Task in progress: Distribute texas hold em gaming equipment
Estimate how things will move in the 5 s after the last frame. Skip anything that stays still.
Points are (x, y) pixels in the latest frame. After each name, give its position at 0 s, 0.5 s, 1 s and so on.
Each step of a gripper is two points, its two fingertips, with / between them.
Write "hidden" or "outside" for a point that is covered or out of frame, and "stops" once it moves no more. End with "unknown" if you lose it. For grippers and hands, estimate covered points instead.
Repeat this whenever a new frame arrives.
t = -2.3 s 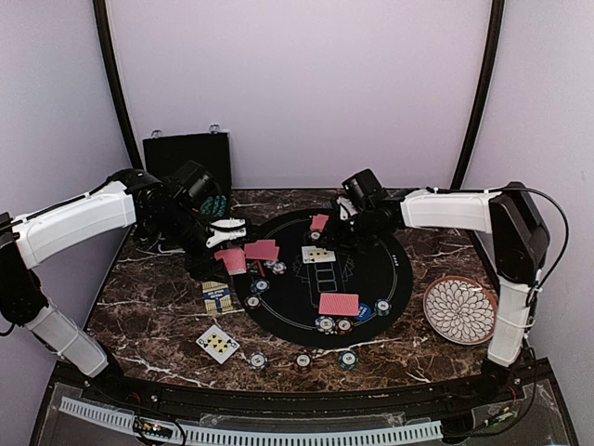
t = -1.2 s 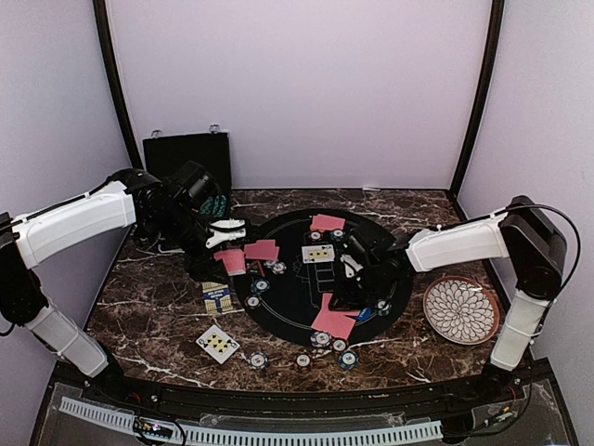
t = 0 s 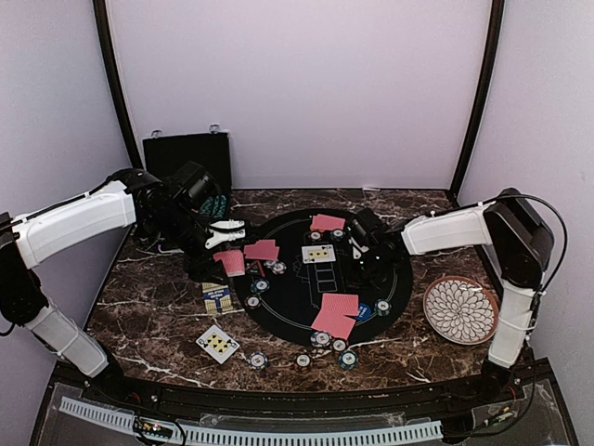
red-backed playing card: (340, 304) (338, 313) (338, 322) stops
red-backed queen card: (229, 261) (229, 261) (230, 261) (231, 261) (232, 259) (233, 256) (235, 256) (237, 256) (240, 256) (242, 256) (275, 253)
right gripper: (349, 282)/(351, 285) (340, 296)/(342, 300) (316, 282)/(318, 292) (275, 242)/(281, 267) (245, 242)/(259, 270) (230, 250)/(245, 274) (229, 254)/(243, 275) (239, 251)/(253, 269) (247, 248)/(255, 260) (251, 250)/(253, 254) (282, 246)/(284, 249)

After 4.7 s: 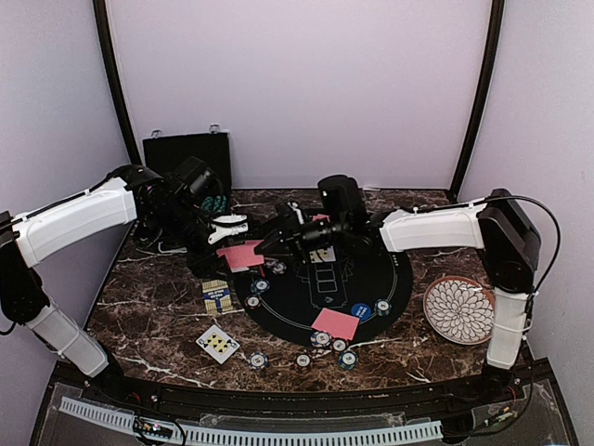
red-backed queen card: (244, 256) (302, 250) (360, 245) (341, 245) (326, 255) (324, 261) (324, 263) (323, 266) stops
right gripper: (254, 250)/(255, 253) (307, 243)/(309, 245) (361, 236)/(363, 237) (338, 239)/(341, 241) (319, 251)/(323, 254) (321, 255)/(324, 258) (326, 256)/(329, 259) (329, 258)/(331, 260) (324, 258)/(326, 261) (291, 236)/(295, 251) (256, 239)/(270, 264)

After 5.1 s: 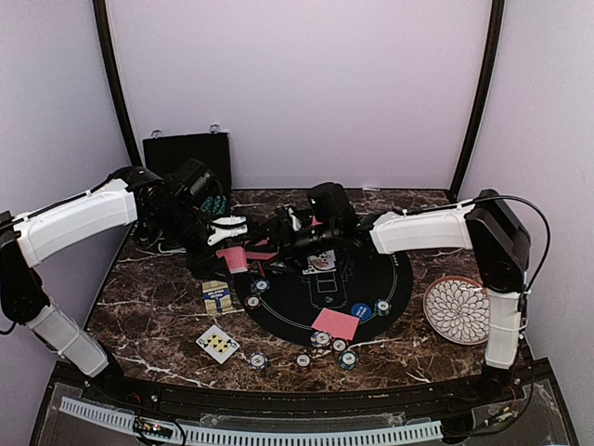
red-backed ace card: (232, 257) (234, 256) (234, 255) (237, 255) (238, 254) (240, 254) (248, 251) (308, 251) (341, 257) (336, 260) (328, 268)
right gripper: (248, 241)/(265, 268) (232, 245)/(252, 264) (226, 252)/(244, 273) (238, 249)/(253, 267) (248, 244)/(259, 256) (249, 248)/(254, 255) (257, 247)/(259, 250) (316, 243)/(318, 246) (342, 248)/(346, 250) (331, 254)/(334, 256) (319, 264)/(325, 266)

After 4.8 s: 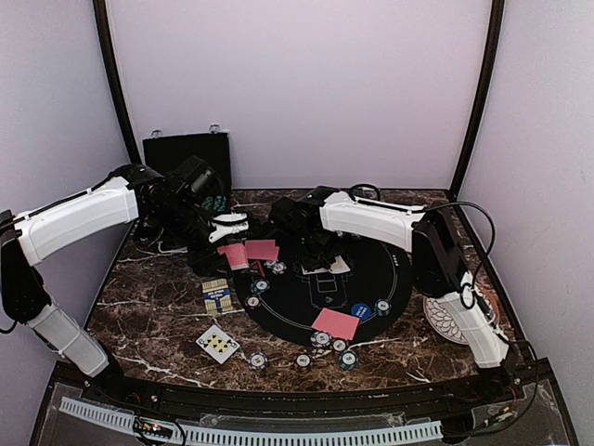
red-backed ace card: (331, 267) (320, 270) stops
right gripper: (324, 263)/(328, 266) (310, 267)/(319, 266) (318, 246)/(331, 251) (326, 263)/(328, 266) (327, 263)/(329, 266) (323, 264)/(325, 267) (310, 253)/(319, 264) (270, 245)/(286, 265) (237, 246)/(257, 268) (230, 249)/(249, 271) (233, 252)/(252, 270)

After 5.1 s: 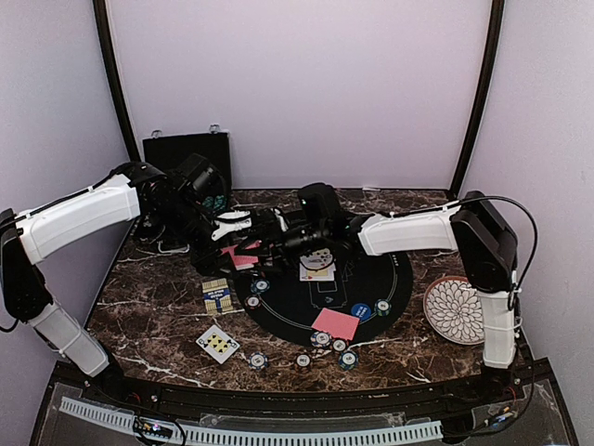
red-backed playing card: (239, 254) (241, 254) (245, 253) (255, 250) (316, 232) (338, 252) (347, 262) stops
right gripper: (235, 252)/(254, 269) (246, 246)/(259, 260) (250, 247)/(252, 251) (262, 243)/(264, 246) (326, 224)/(328, 226) (348, 244)/(349, 247) (351, 252)/(355, 258) (313, 244)/(323, 257) (275, 235)/(291, 255) (254, 234)/(273, 256) (248, 240)/(266, 259)

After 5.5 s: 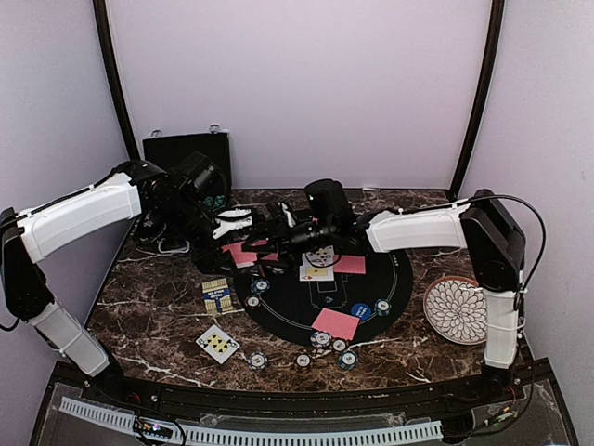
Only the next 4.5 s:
red-backed playing card: (239, 253) (240, 252) (240, 252) (240, 252) (240, 252) (243, 251) (248, 248) (270, 245) (301, 244) (352, 244)
right gripper: (241, 247)/(259, 262) (249, 245)/(258, 256) (252, 246)/(254, 251) (252, 248)/(254, 252) (251, 252)/(252, 255) (254, 251)/(256, 255) (262, 247)/(264, 250) (287, 245)/(289, 249) (317, 245)/(319, 247) (363, 244)/(365, 246)

